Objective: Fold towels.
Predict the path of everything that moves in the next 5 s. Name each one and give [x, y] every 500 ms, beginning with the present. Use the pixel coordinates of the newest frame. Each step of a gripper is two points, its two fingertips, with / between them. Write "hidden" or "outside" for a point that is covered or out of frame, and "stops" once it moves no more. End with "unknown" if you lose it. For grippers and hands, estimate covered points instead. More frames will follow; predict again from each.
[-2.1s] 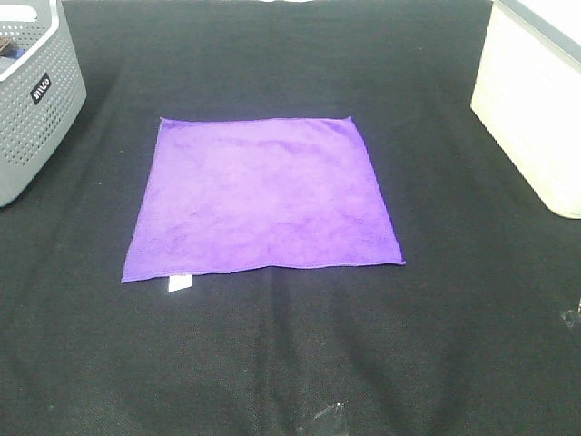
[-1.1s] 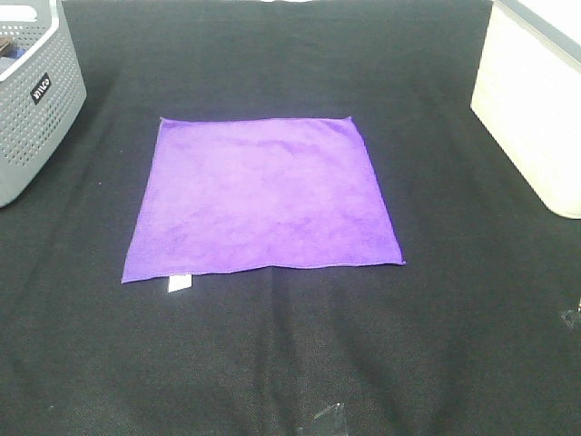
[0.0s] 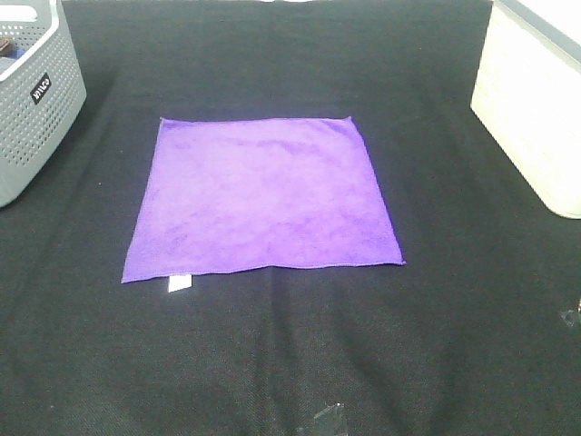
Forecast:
left gripper: outside outside outside outside outside outside [60, 190]/[1, 213] [85, 201]/[22, 226] [115, 226]/[56, 253] [124, 234]/[67, 263] [155, 239]/[103, 262]
right gripper: outside outside outside outside [554, 225]/[579, 234] [474, 182]/[543, 208] [466, 157]/[517, 203] [442, 174]/[491, 217] [406, 204]/[452, 233] [395, 217]/[437, 243] [376, 224]/[416, 249]

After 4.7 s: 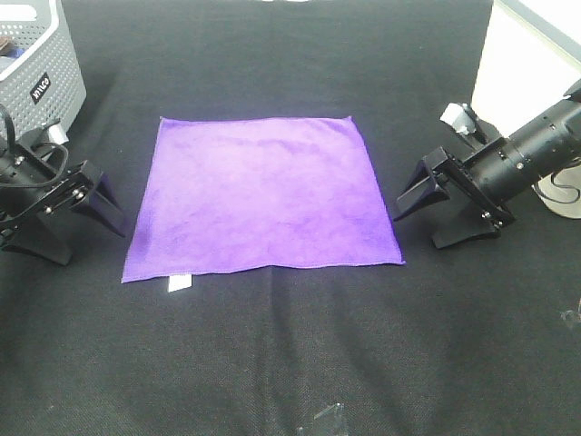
purple towel: [263, 196] [263, 195] [265, 194] [266, 198] [266, 201] [265, 197] [263, 177] [260, 168] [260, 161] [260, 157] [260, 164]
left gripper: [125, 236]/[68, 263] [177, 242]/[132, 261] [182, 261]/[165, 270] [180, 274]/[174, 279] [168, 268]/[162, 274] [159, 239]/[152, 246] [175, 176]/[169, 182] [177, 150]/[171, 155] [183, 143]/[178, 148] [184, 137]/[178, 141] [189, 136]/[160, 143]
right gripper: [393, 219]/[436, 246] [363, 228]/[399, 252] [362, 248]/[375, 259] [363, 265]/[368, 272] [366, 266]/[372, 273] [369, 241]/[374, 247] [365, 168]/[370, 173] [349, 136]/[354, 141] [345, 123]/[349, 129] [343, 123]/[349, 128] [340, 133]/[371, 145]

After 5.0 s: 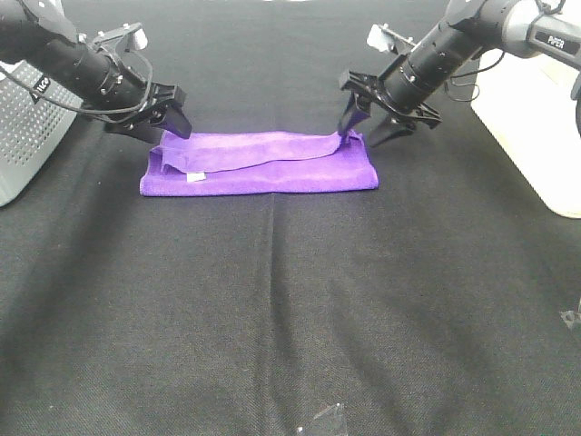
purple towel: [260, 164] [260, 164] [260, 164] [260, 164] [260, 165] [260, 166] [241, 157] [250, 155] [276, 160] [287, 163] [290, 163]
left gripper: [189, 136]/[160, 143] [165, 142]/[126, 154] [161, 151]/[120, 164] [181, 153]/[143, 166] [191, 157]/[163, 167] [188, 164]/[175, 171] [174, 140]/[167, 145] [210, 124]/[203, 130] [265, 132]/[258, 137] [322, 122]/[298, 130] [313, 94]/[279, 100]
right gripper: [340, 133]/[371, 145] [354, 124]/[390, 133] [363, 121]/[401, 128] [365, 123]/[403, 129] [366, 121]/[404, 127] [368, 118]/[406, 124] [378, 104]/[417, 109] [387, 80]/[428, 83] [391, 55]/[434, 58] [391, 27]/[434, 32] [390, 17]/[434, 24]

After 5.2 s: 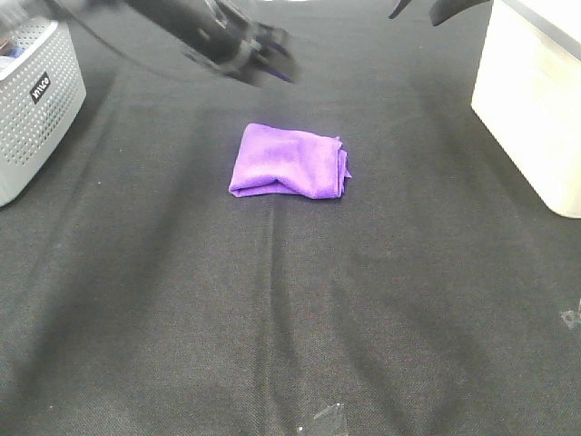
left gripper: [295, 81]/[261, 84] [195, 65]/[145, 59] outside outside outside outside outside outside outside outside outside

